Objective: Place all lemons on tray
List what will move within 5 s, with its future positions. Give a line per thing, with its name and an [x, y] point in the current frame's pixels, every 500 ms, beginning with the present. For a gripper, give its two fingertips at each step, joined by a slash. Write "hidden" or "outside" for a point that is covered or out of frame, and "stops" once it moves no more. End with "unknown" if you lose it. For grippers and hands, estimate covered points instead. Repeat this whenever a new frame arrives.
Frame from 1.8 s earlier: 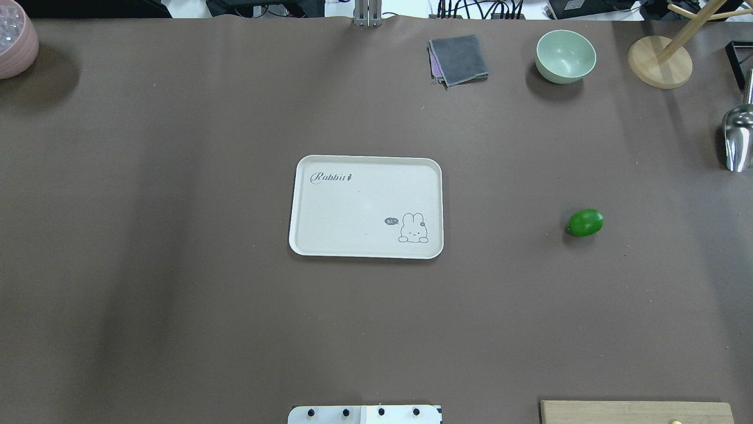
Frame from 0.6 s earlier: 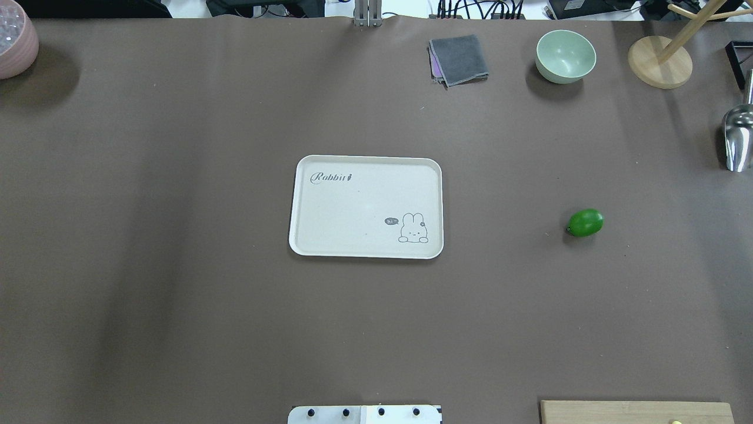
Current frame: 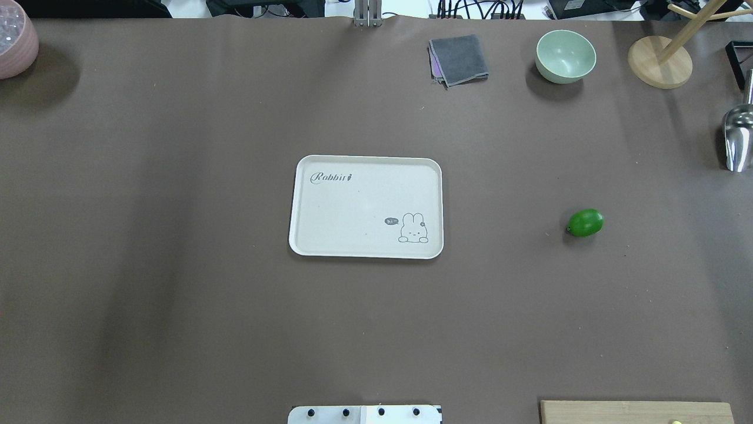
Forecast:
robot's right gripper: outside outside outside outside [737, 158]/outside [700, 146]/[747, 143] [689, 142]/[735, 139] [679, 141]/[725, 139] [666, 142]/[712, 139] [652, 143]/[698, 140] [650, 142]/[696, 140]

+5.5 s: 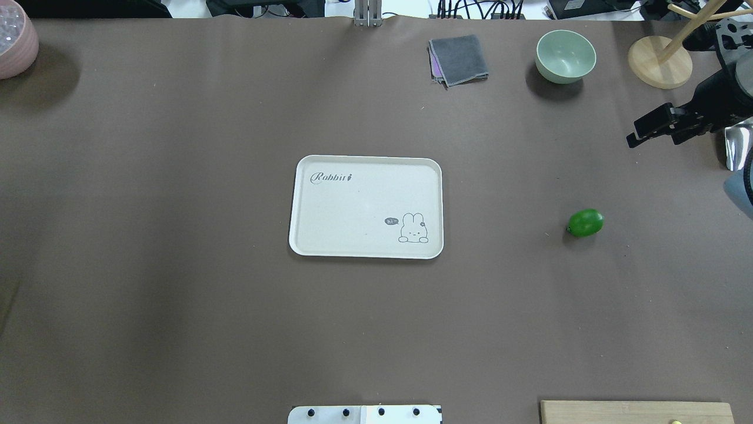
yellow lemon: hidden hidden hidden hidden [28, 164] [69, 128] [153, 123] [232, 138] [264, 151] [273, 154] [286, 156]
green lemon: [585, 223] [585, 223] [585, 223] [585, 223] [585, 223] [585, 223] [585, 223] [585, 223] [584, 222] [584, 220] [572, 213]
robot's left gripper: outside outside outside [7, 208]/[29, 190] [36, 166]/[58, 148] [77, 134]/[100, 116] [161, 132]/[185, 114] [230, 144]/[257, 127] [262, 160]/[290, 145] [267, 163]/[295, 148] [277, 160]/[305, 143]
robot's right gripper: [649, 141]/[695, 139] [645, 138]/[692, 137] [634, 134]/[680, 133] [603, 146]/[650, 144] [600, 161]/[649, 168] [610, 175]/[658, 196] [598, 192]/[642, 219] [595, 207]/[637, 237] [597, 215]/[638, 244] [593, 219]/[626, 242] [580, 208]/[603, 224]

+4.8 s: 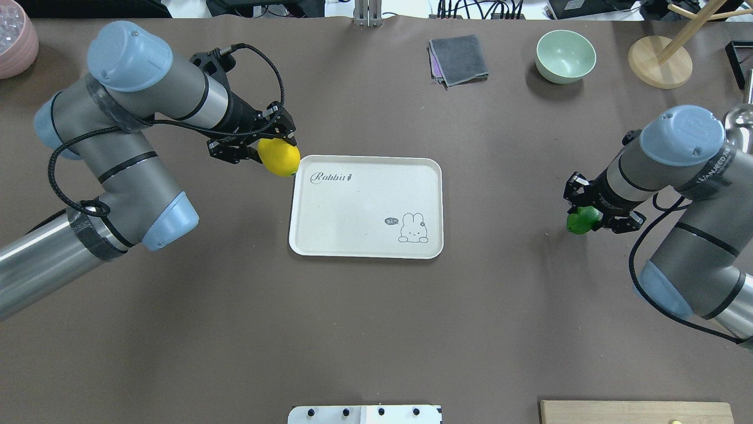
yellow lemon: [279, 155] [302, 160] [323, 188] [330, 204] [331, 216] stops
green lemon: [584, 219] [547, 199] [487, 191] [455, 188] [433, 185] [420, 192] [410, 199] [405, 203] stops
robot's left gripper: [272, 161]/[300, 146] [296, 167]/[324, 151] [317, 191]/[346, 176] [326, 215]/[355, 202] [323, 220]/[352, 208] [310, 206]/[350, 193] [290, 177]/[330, 164] [277, 164]/[317, 153] [238, 149]/[278, 144] [196, 122]/[235, 122] [134, 115]/[174, 115]
robot's right gripper: [587, 215]/[611, 231] [543, 189]/[567, 204] [480, 179]/[505, 190] [439, 172]/[464, 181] [423, 174]/[447, 182] [407, 184]/[431, 191] [403, 197]/[428, 203] [384, 177]/[425, 191] [424, 126]/[468, 144] [544, 122]/[590, 127] [622, 126]/[670, 130]

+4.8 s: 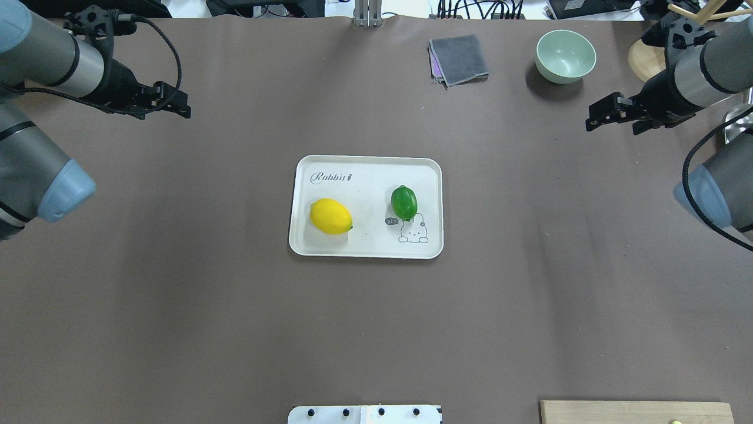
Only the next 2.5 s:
robot's left gripper: [158, 118]/[197, 117] [66, 104]/[108, 109] outside/[7, 124] outside outside outside
robot's right gripper: [603, 124]/[650, 128] [673, 139]/[723, 140] outside outside stops

